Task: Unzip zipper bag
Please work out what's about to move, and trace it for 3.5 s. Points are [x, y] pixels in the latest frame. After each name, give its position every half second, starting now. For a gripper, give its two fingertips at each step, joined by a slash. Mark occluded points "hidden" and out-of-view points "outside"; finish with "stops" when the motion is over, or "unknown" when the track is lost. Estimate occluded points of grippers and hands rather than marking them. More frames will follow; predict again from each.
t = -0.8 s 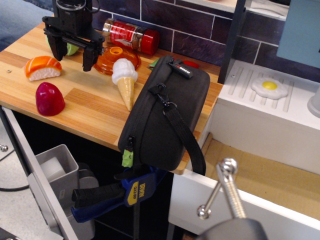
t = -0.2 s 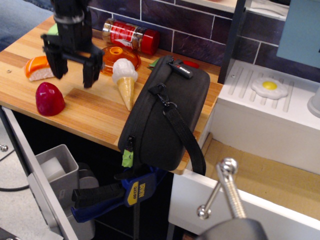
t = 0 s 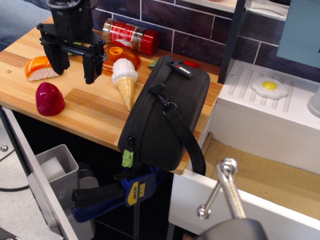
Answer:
green zipper pull tab: [128, 157] [128, 157] [128, 157] [128, 157] [128, 157] [128, 157] [135, 141] [143, 118]
black robot gripper: [60, 74]/[90, 83] [67, 112]/[98, 128] [76, 138]/[107, 157] [90, 146]/[117, 161] [104, 154]/[127, 165] [117, 161]/[134, 167] [126, 142]/[140, 146] [162, 59]/[173, 62]

